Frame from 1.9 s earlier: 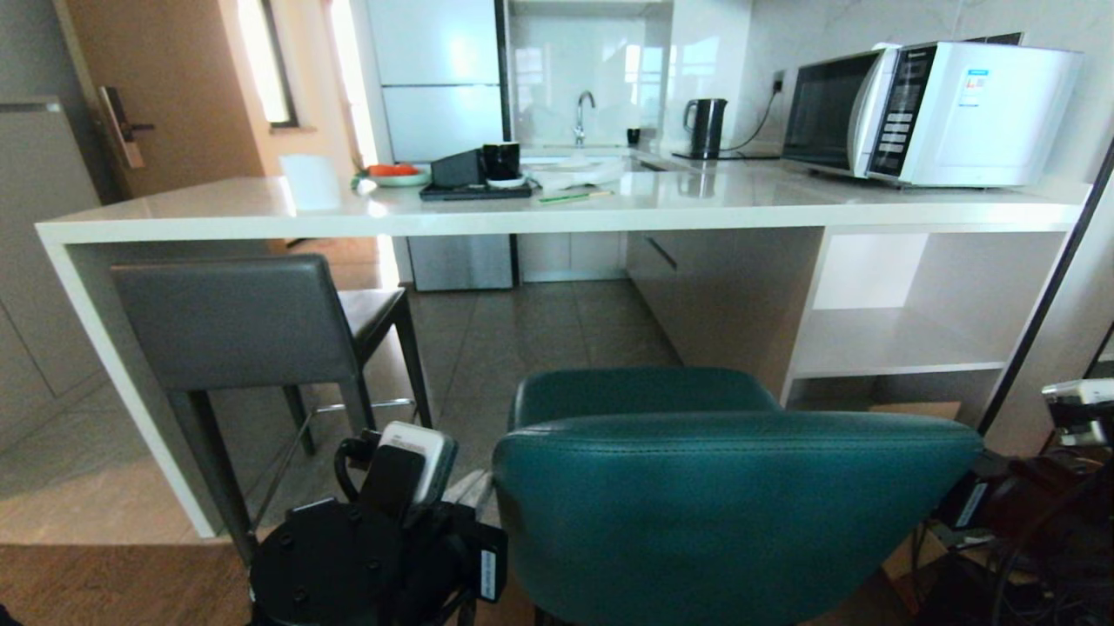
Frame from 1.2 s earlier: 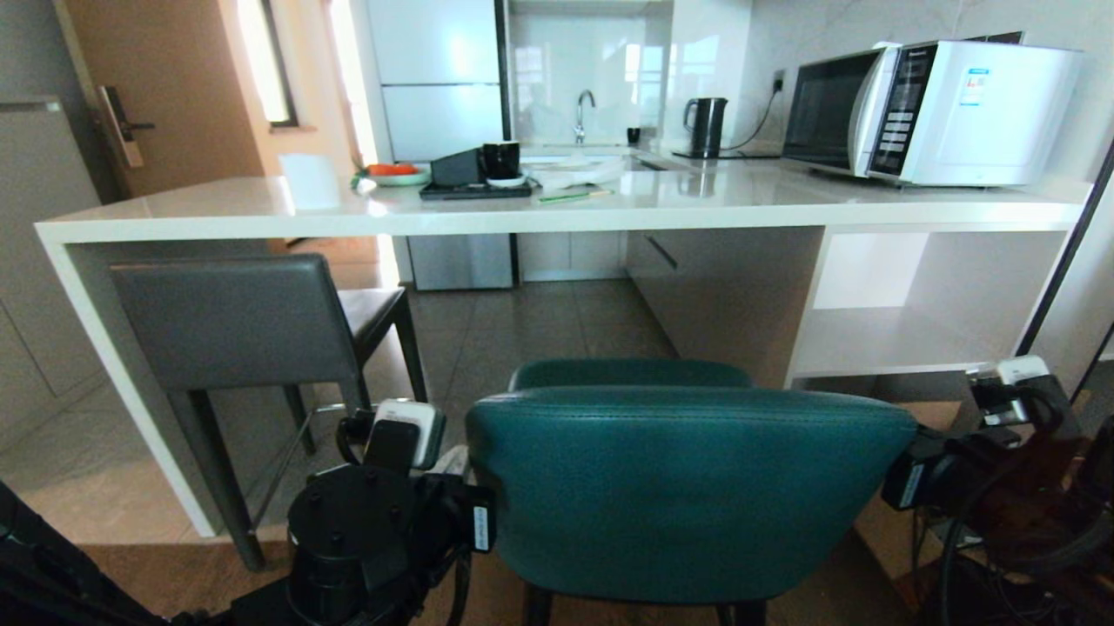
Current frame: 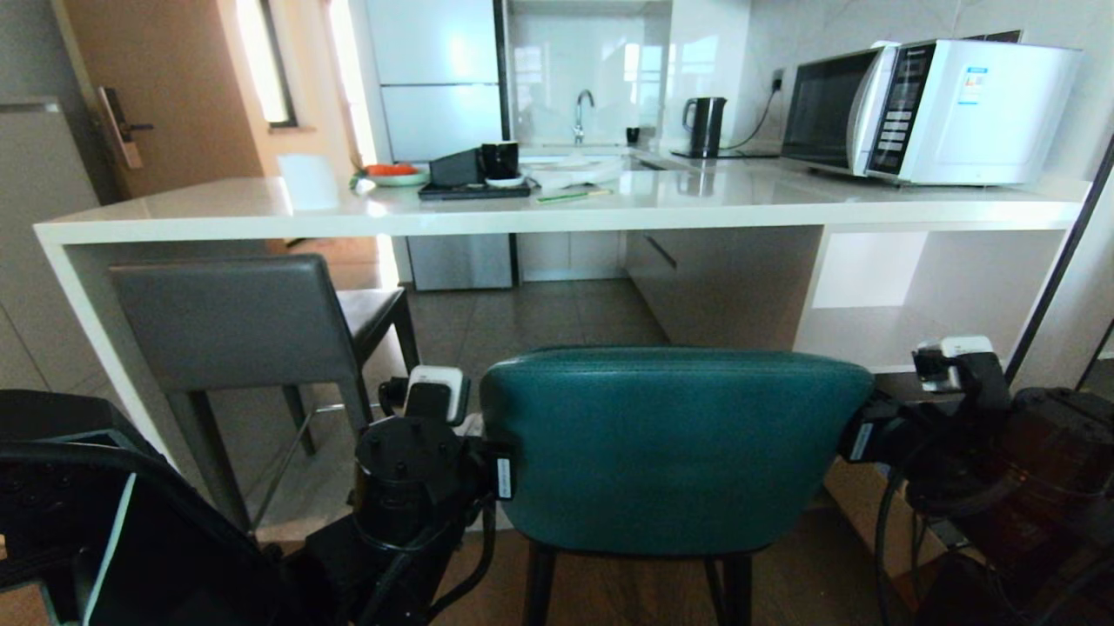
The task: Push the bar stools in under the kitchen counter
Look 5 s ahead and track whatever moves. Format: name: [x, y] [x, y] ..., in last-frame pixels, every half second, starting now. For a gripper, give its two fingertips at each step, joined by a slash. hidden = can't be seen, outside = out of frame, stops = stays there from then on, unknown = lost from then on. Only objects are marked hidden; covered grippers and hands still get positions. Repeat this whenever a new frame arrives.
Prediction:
teal bar stool: [661, 473] [615, 463] [569, 454] [569, 454] [570, 453] [578, 448] [574, 445] stops
robot's left gripper: [517, 418]/[520, 419] [485, 418]/[488, 419] [464, 423]/[467, 424] [364, 417]/[366, 417] [387, 353]/[390, 353] [426, 354]/[429, 354] [444, 370]/[446, 371] [450, 381]/[453, 381] [379, 361]/[381, 361] [393, 339]/[395, 339] [430, 327]/[432, 327]
robot's right gripper: [808, 381]/[811, 381] [728, 351]/[731, 350] [751, 366]/[753, 365] [767, 378]/[770, 377] [770, 382]/[772, 381] [751, 378]/[754, 378] [724, 359]/[727, 359] [707, 351]/[709, 351] [729, 381]/[731, 381] [725, 378]/[728, 377] [719, 378]/[722, 377]

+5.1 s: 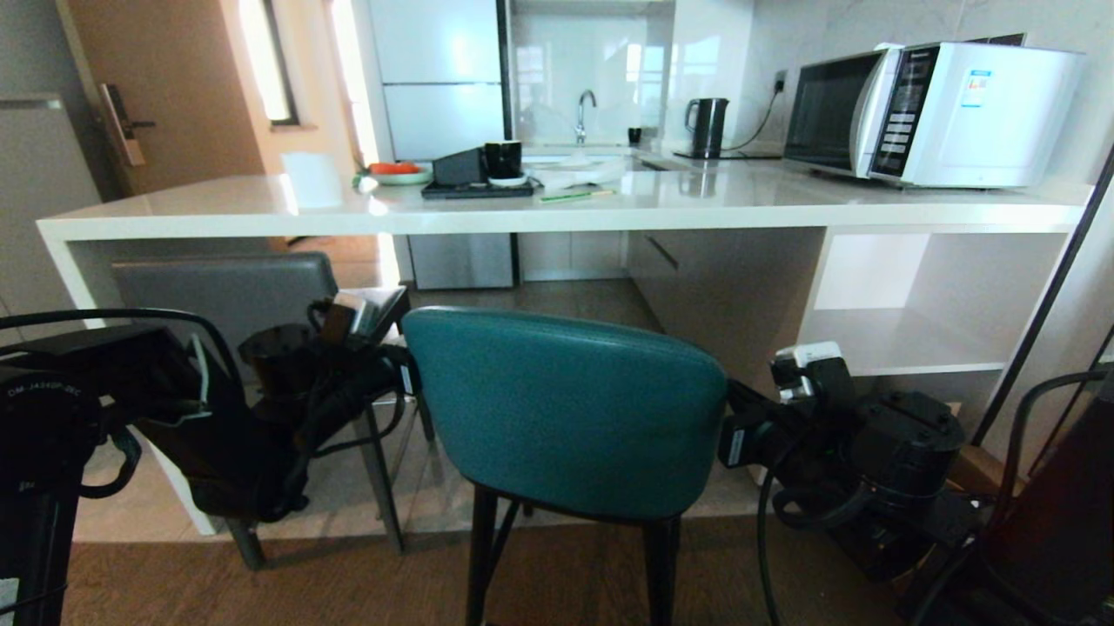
teal bar stool: [567, 440] [572, 442] [563, 438] [553, 435] [551, 430] [555, 423] [560, 421] [564, 419] stops
robot's left gripper: [433, 328]/[435, 328] [460, 341]/[461, 342] [455, 348]/[457, 349] [448, 358]/[449, 359] [444, 360]/[446, 361] [446, 343]/[448, 343] [458, 335]/[460, 335] [460, 337]/[463, 337] stops
robot's right gripper: [718, 377]/[721, 377] [706, 369]/[709, 368] [683, 361]/[686, 361] [664, 341]/[667, 341] [655, 326]/[658, 326] [671, 322]/[674, 321] [681, 318]/[683, 317] stops

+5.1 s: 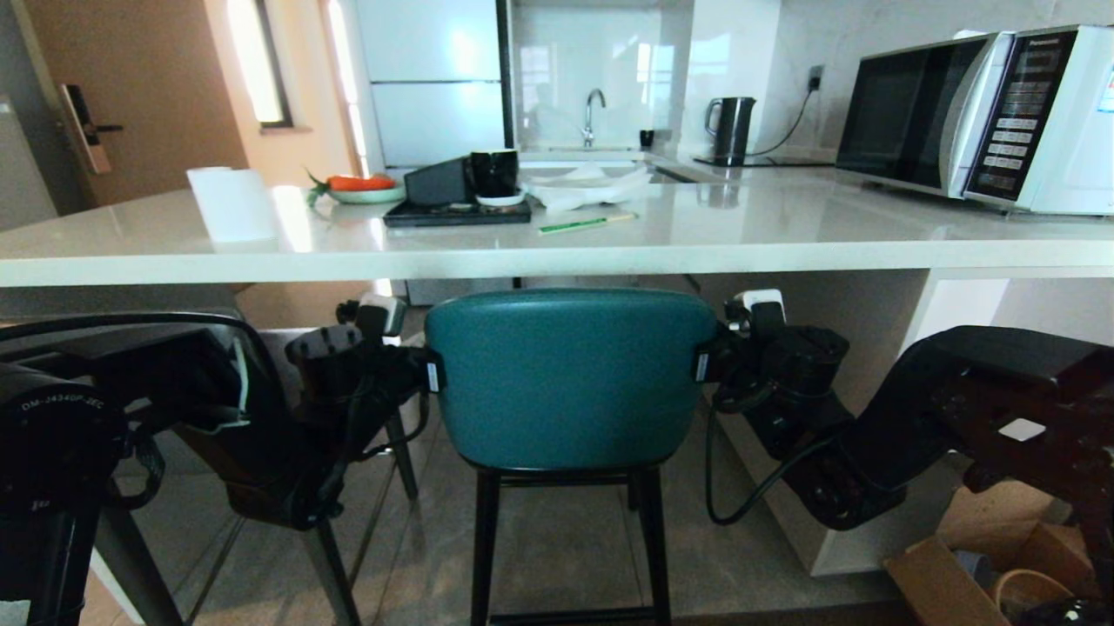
robot's left gripper: [467, 333]/[469, 333] [466, 333]/[468, 334] [449, 342]/[452, 343] [390, 325]/[393, 325] [357, 337]/[360, 337] [233, 332]/[236, 332] [18, 343]/[23, 343] outside outside outside outside
robot's right gripper: [681, 317]/[683, 317] [683, 320]/[685, 320] [690, 319]/[692, 318] [712, 306]/[715, 306] [766, 319]/[768, 319] [884, 317]/[887, 317] [1104, 311]/[1109, 311] outside outside outside outside

